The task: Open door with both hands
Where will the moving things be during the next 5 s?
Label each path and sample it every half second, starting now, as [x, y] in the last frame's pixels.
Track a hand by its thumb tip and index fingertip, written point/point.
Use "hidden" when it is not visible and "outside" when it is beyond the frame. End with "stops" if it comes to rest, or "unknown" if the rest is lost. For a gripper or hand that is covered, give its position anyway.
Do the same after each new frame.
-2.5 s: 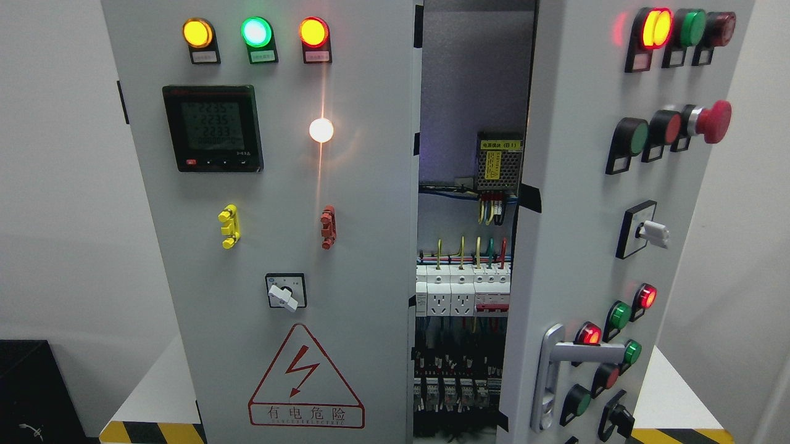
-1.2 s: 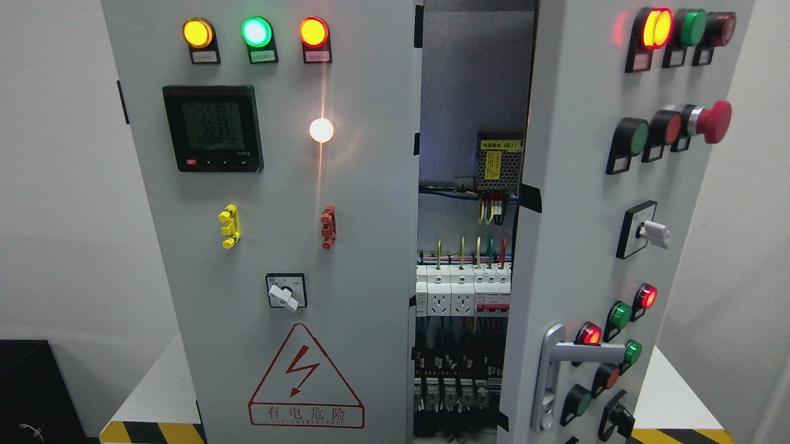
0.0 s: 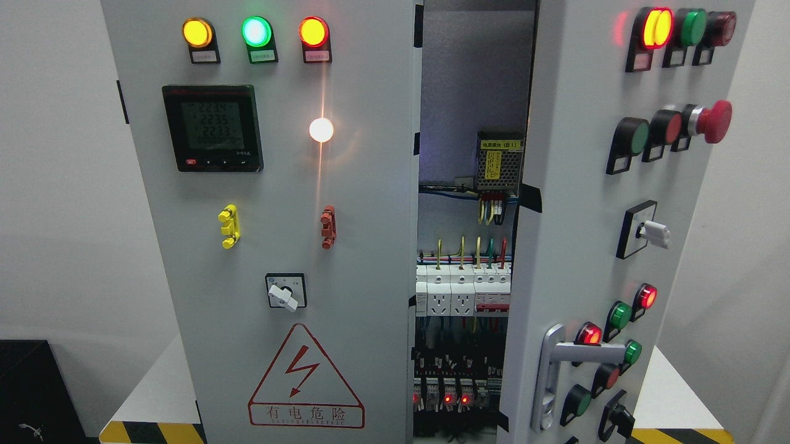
left robot hand: outside outside outside [218, 430]/[307, 415] [230, 360]/[323, 340] [254, 286]/[356, 273] [297, 236]/[402, 236] [348, 205]/[450, 217] [399, 174]/[497, 198] [446, 157]/[537, 188] [484, 155]/[569, 189]

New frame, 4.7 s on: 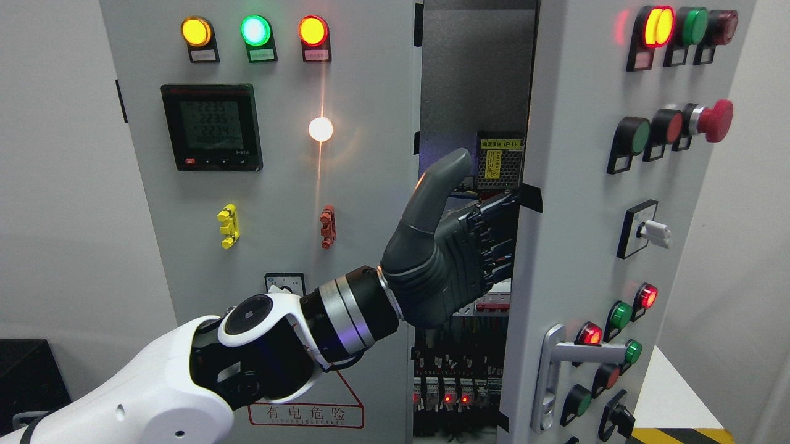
grey cabinet door with handle and push buttons: [615, 207] [633, 208] [659, 210] [678, 212] [710, 225] [722, 239] [727, 247] stops
left robot hand: [464, 154]/[551, 186] [499, 155]/[583, 191] [521, 156]/[620, 198] [550, 163]/[650, 207] [611, 176]/[720, 223] [686, 182]/[786, 232] [756, 186]/[789, 241] [787, 188]/[789, 247] [789, 193]/[789, 254] [789, 200]/[789, 262] [789, 202]/[789, 262]

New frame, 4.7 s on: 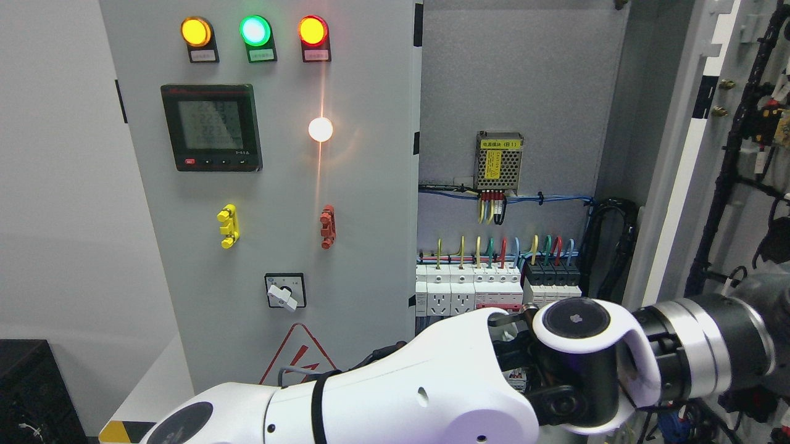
left robot hand: [789, 203]/[789, 265] [789, 201]/[789, 260] [789, 198]/[789, 255] [732, 210]/[789, 261] [550, 298]/[624, 339] [439, 386]/[512, 419] outside outside outside outside outside

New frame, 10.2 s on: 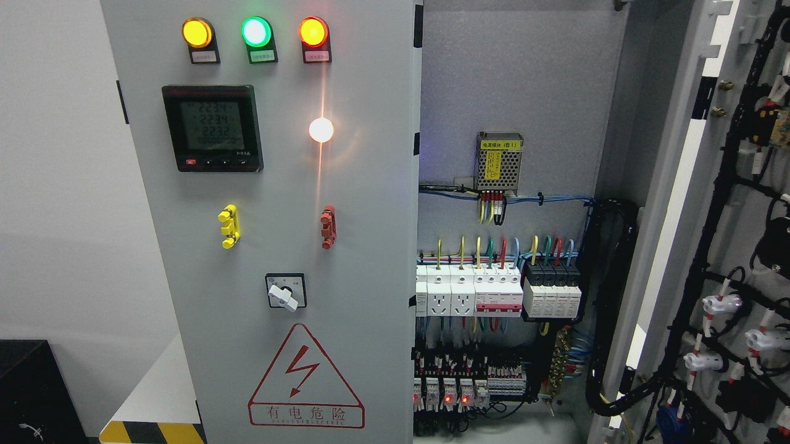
right robot hand: outside [565, 443]/[510, 413] [549, 416]/[496, 359] [529, 369]/[482, 317] [507, 323]/[468, 279] [493, 279]/[454, 246] [484, 262]/[447, 233] [474, 248]/[438, 227] [468, 240]/[432, 223] [463, 235]/[425, 221] [463, 229]/[423, 216]

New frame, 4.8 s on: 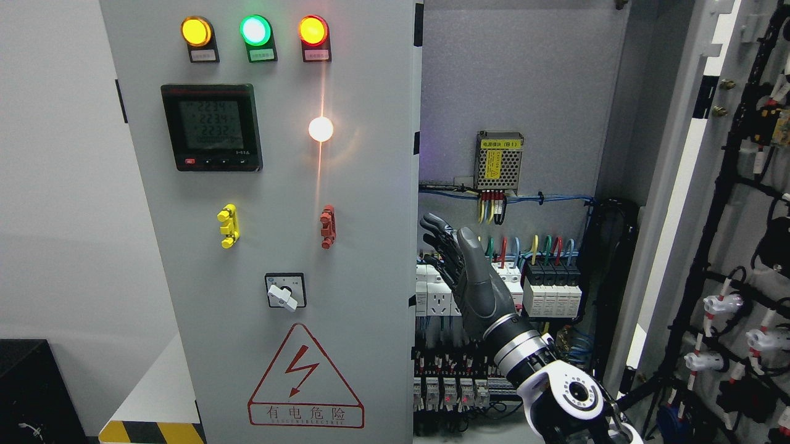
right robot hand: [464, 231]/[425, 217] [462, 227]/[420, 213] [460, 224]/[414, 213] [459, 224]/[411, 214] [460, 224]/[409, 214] [460, 224]/[406, 215] [460, 224]/[405, 215] stops

